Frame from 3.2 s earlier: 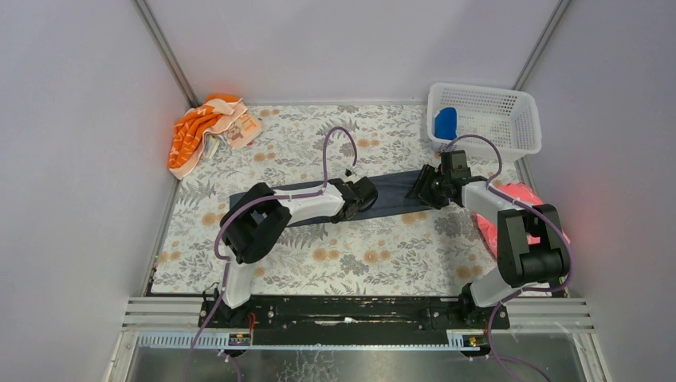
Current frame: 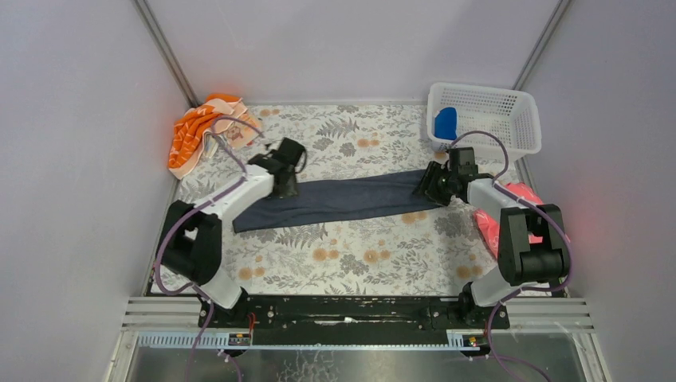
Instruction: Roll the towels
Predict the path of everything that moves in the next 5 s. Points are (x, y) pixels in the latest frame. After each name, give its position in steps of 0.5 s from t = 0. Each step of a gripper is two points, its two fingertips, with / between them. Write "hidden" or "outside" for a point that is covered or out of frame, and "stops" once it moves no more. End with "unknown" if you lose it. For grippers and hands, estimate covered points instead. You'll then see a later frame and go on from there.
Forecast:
robot's left gripper: (274, 197)/(287, 195) (244, 224)/(254, 217) (236, 225)/(248, 217) (237, 215)/(253, 203) (237, 212)/(257, 201) (238, 217)/(259, 207) stops
robot's right gripper: (413, 192)/(426, 200) (424, 188)/(434, 198) (433, 186)/(442, 197) (395, 189)/(409, 190) (345, 209)/(349, 201) (328, 221)/(329, 216) (325, 220)/(326, 216) stops

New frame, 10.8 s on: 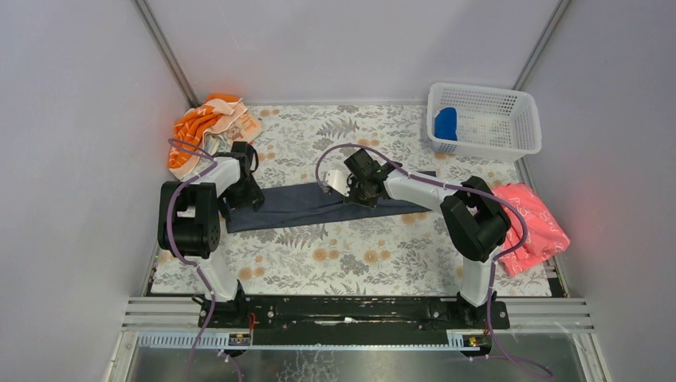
robot's left gripper: (229, 219)/(251, 211) (228, 219)/(251, 211) (227, 219)/(249, 211) (225, 218)/(248, 210) (226, 210)/(251, 196) (238, 220)/(260, 206) (227, 229)/(248, 215) (227, 222)/(249, 206) (238, 227)/(246, 220) (234, 231)/(237, 228) (221, 231)/(227, 227)
robot's right gripper: (364, 203)/(364, 203) (366, 211)/(366, 211) (366, 217)/(366, 215) (376, 209)/(386, 199) (415, 204)/(430, 207) (420, 197)/(432, 204) (438, 197)/(447, 207) stops

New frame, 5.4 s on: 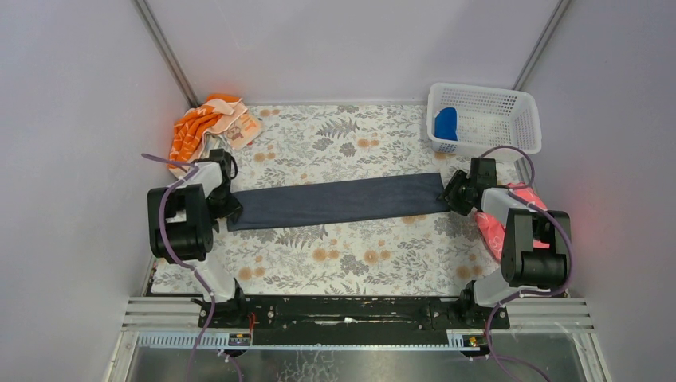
dark blue towel: (339, 202) (339, 202) (339, 202) (339, 202) (339, 202) (339, 202) (339, 202) (371, 201) (376, 199) (362, 198) (350, 199)
robot's left gripper: (217, 230)/(231, 223) (219, 216)/(239, 205) (245, 216)/(263, 209) (244, 219)/(263, 213) (238, 205)/(263, 195) (229, 202)/(255, 192) stops
robot's right gripper: (438, 199)/(449, 208) (432, 184)/(446, 192) (418, 178)/(431, 184) (421, 171)/(435, 177) (433, 180)/(448, 185) (436, 192)/(449, 194) (437, 192)/(439, 193) (465, 196)/(465, 196) (473, 168)/(473, 168) (384, 168)/(384, 168) (333, 175)/(333, 175)

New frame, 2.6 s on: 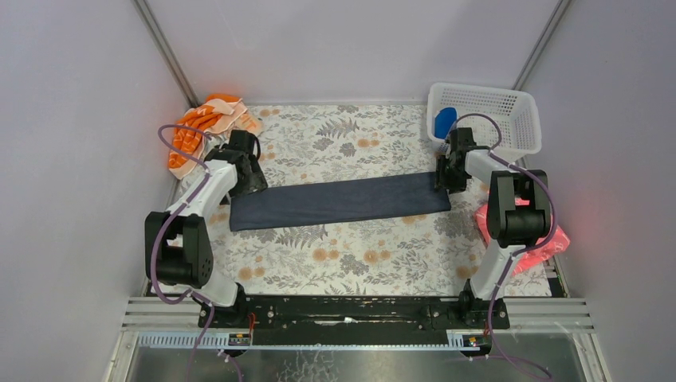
dark blue towel: (339, 202) (346, 201) (379, 201) (375, 198) (359, 199) (347, 199) stops
robot's left gripper: (228, 201)/(255, 191) (227, 200)/(253, 190) (225, 199)/(254, 188) (227, 199)/(255, 187) (228, 199)/(257, 188) (230, 200)/(258, 189) (231, 201)/(259, 190) (232, 201)/(260, 191) (233, 202)/(262, 192) (262, 200)/(289, 191) (320, 205)/(341, 201)
robot's right gripper: (436, 191)/(448, 194) (438, 192)/(438, 192) (481, 190)/(481, 190) (449, 166)/(449, 166) (369, 169)/(369, 169) (328, 176)/(328, 176) (310, 184)/(311, 184) (299, 192)/(300, 192) (294, 199)/(306, 201) (330, 187)/(343, 190) (372, 195)/(386, 200)

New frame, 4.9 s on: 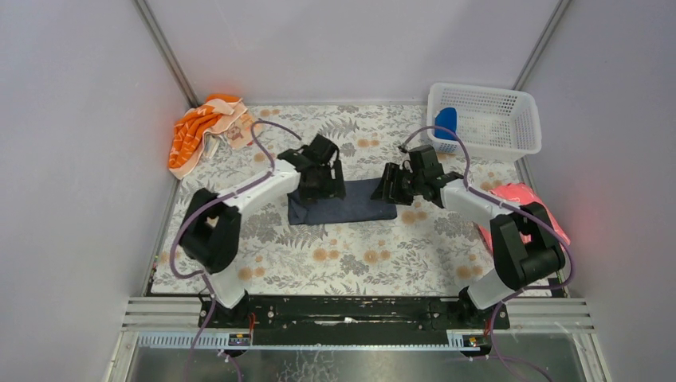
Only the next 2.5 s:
robot's left gripper: (317, 201)/(340, 196) (298, 208)/(319, 205) (289, 205)/(310, 199) (299, 217)/(313, 213) (283, 217)/(300, 210) (285, 221)/(300, 214)
robot's right gripper: (371, 197)/(384, 201) (372, 194)/(385, 198) (367, 196)/(379, 200) (367, 197)/(379, 201) (365, 196)/(376, 200) (368, 212)/(378, 217)

